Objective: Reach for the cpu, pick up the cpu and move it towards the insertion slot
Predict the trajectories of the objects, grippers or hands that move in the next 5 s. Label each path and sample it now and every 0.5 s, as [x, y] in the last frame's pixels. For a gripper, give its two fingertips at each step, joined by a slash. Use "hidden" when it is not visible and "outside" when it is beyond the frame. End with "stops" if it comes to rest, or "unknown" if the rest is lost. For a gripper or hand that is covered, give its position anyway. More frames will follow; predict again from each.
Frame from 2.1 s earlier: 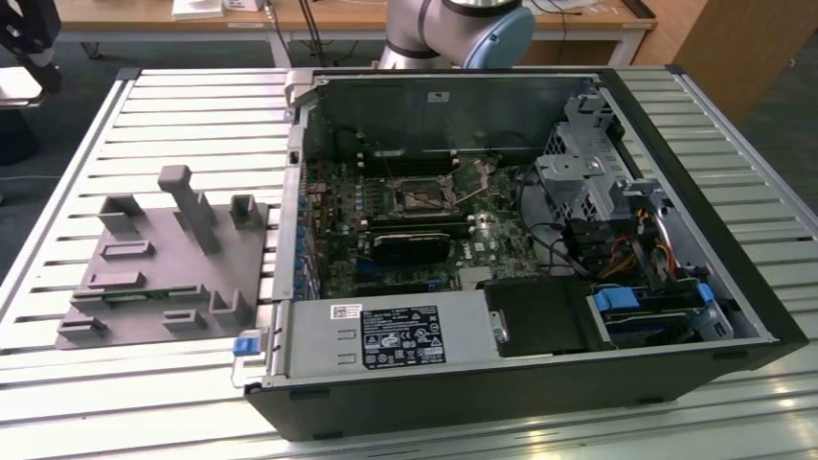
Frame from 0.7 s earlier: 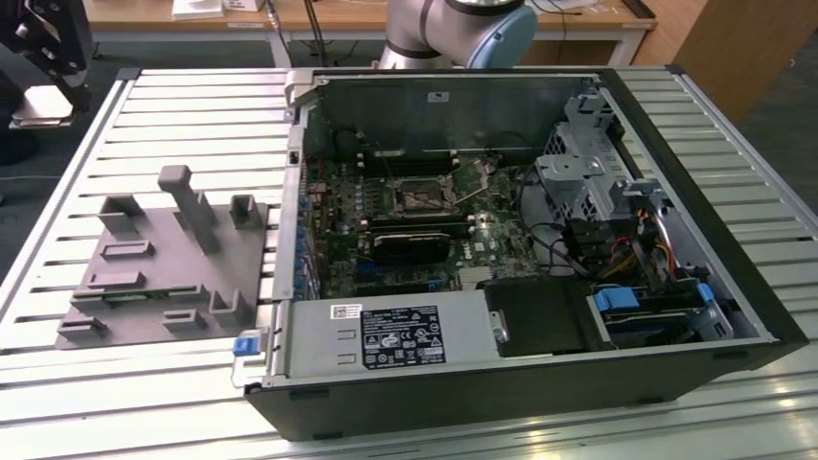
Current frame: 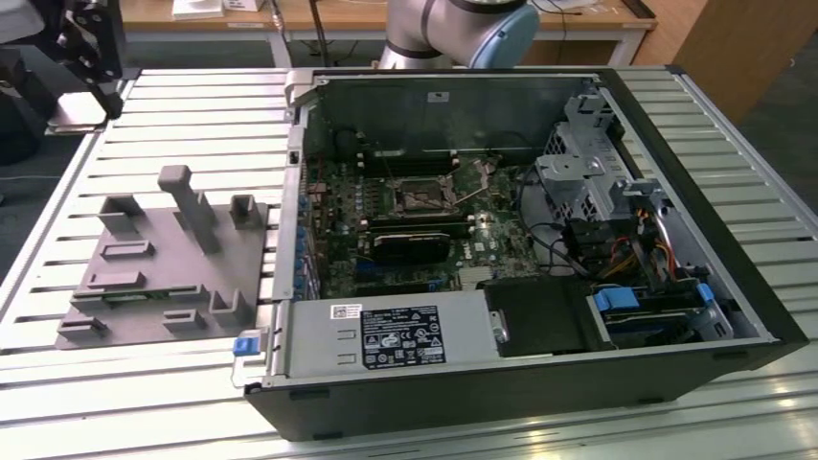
silver square CPU chip: [78, 112] [101, 114] [128, 115] [145, 116] [163, 117] [180, 118] [197, 118] [214, 118] [231, 119] [251, 119] [272, 120]
gripper: [111, 111]/[56, 113] [137, 114]/[83, 116] [161, 115]/[107, 117] [177, 116]/[124, 118] [194, 117]/[141, 119] [211, 118]/[160, 120] [229, 119]/[178, 120] [248, 120]/[197, 121] [263, 120]/[213, 122] [278, 121]/[228, 123] [299, 122]/[250, 123]

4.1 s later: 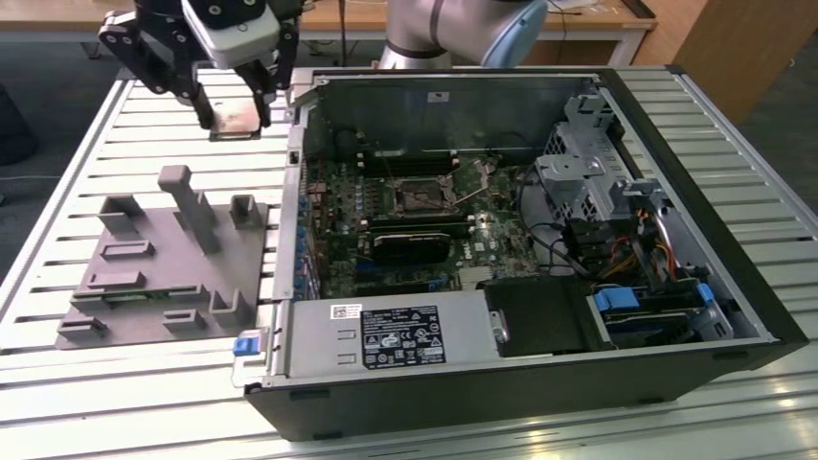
silver square CPU chip: [234, 119] [255, 120] [277, 120] [298, 121] [316, 120] [332, 119] [347, 117] [363, 116] [374, 115] [381, 114] [388, 113]
gripper: [265, 120]/[216, 122] [282, 121]/[233, 123] [303, 122]/[255, 123] [324, 122]/[277, 124] [344, 122]/[297, 124] [363, 122]/[317, 124] [378, 121]/[333, 122] [389, 117]/[344, 118] [395, 117]/[351, 118] [403, 117]/[360, 118] [410, 114]/[367, 115]

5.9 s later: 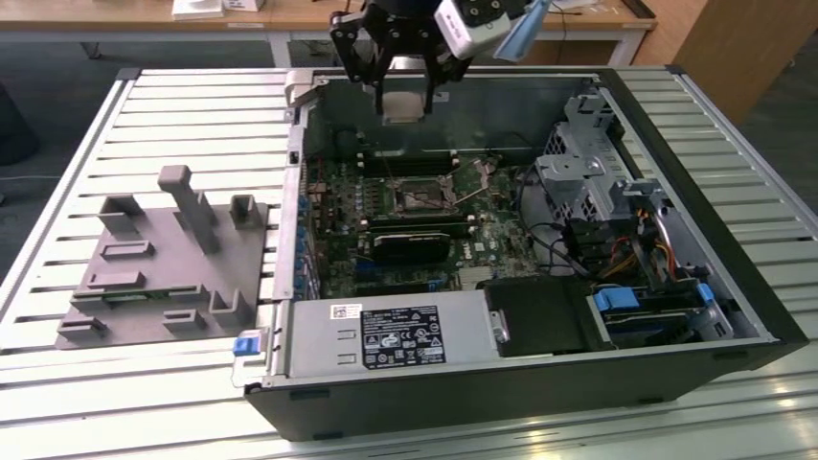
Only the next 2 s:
silver square CPU chip: [403, 107] [412, 103] [418, 101] [423, 97] [428, 92]
gripper: [423, 109]/[382, 110] [431, 106]/[390, 107] [438, 103]/[398, 104] [443, 99]/[404, 100] [447, 95]/[409, 95]

